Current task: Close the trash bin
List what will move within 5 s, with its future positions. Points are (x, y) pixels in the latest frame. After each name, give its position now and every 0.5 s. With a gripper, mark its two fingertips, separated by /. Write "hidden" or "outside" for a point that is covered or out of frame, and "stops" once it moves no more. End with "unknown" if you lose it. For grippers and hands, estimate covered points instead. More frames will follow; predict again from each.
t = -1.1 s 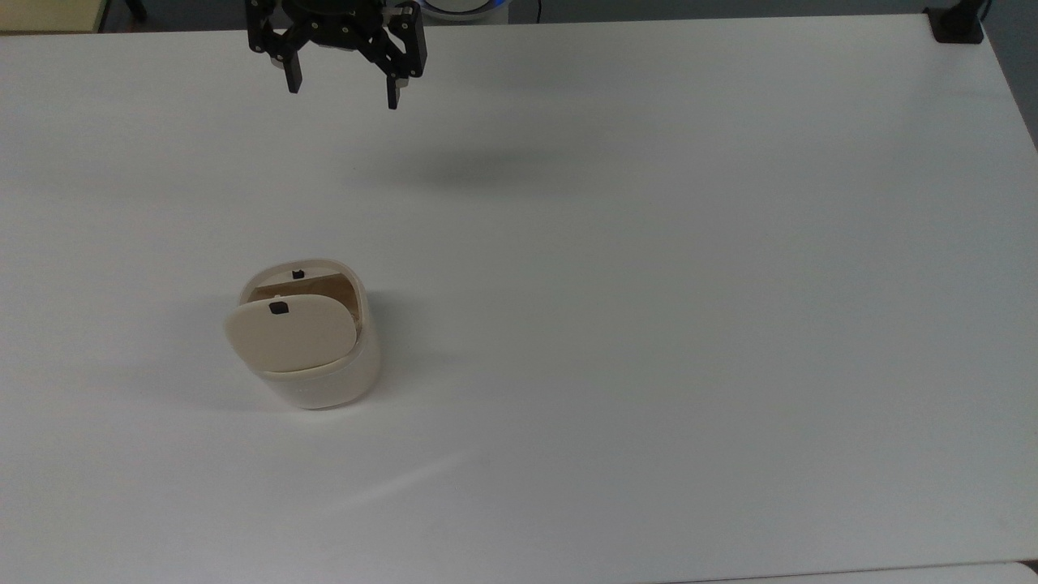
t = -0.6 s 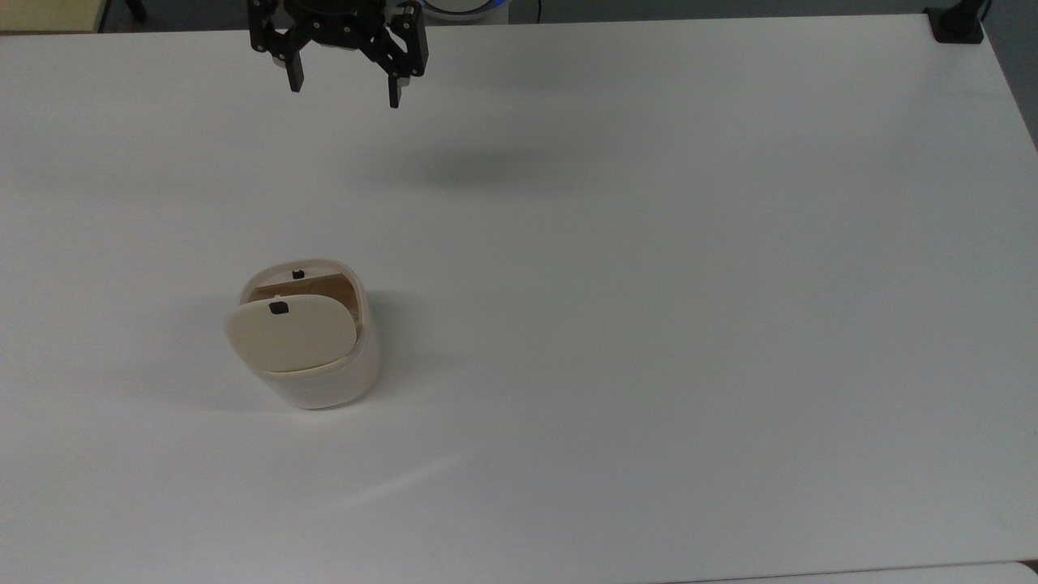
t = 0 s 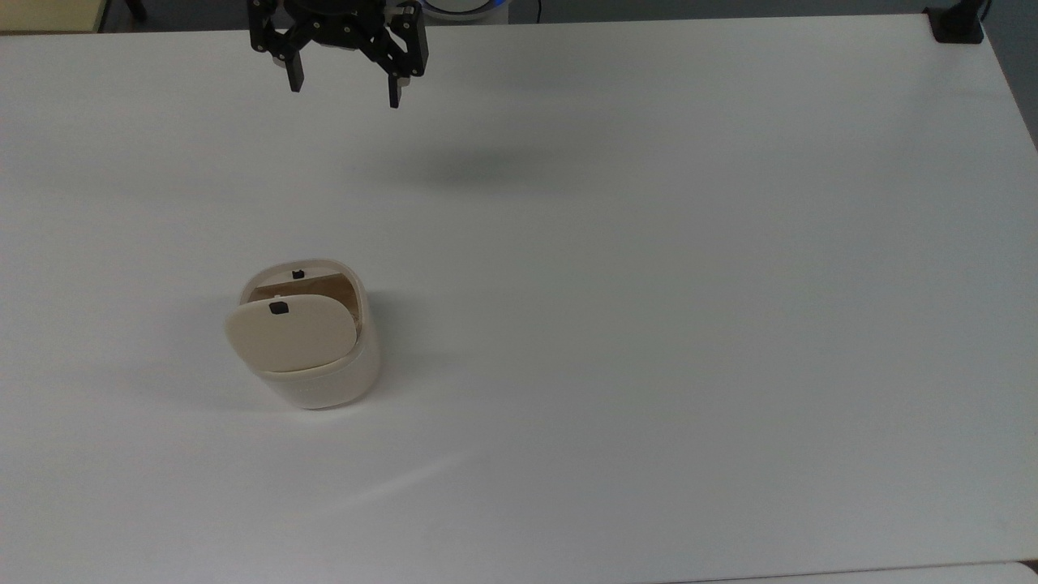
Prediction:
gripper: (303, 89)/(392, 102) (306, 90)/(395, 102) (312, 90)/(400, 102) (288, 172)/(348, 205) (244, 240)/(268, 271) (258, 304)/(258, 304) (250, 317)/(250, 317) (243, 319)/(243, 319) (255, 323)/(255, 324) (272, 310)/(273, 310) (300, 296)/(300, 296)

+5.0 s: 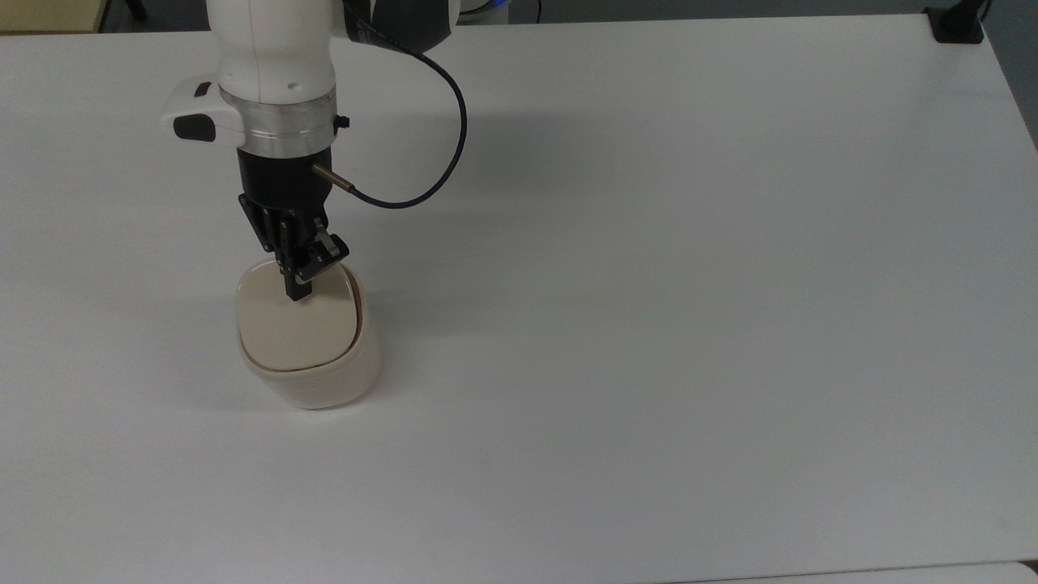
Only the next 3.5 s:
gripper: (300, 296)/(301, 296) (316, 301)/(317, 301) (317, 301)/(317, 301) (317, 301)/(317, 302) (301, 278)/(301, 278) (304, 164)/(305, 164) (338, 39)/(379, 48) (315, 26)/(407, 25)

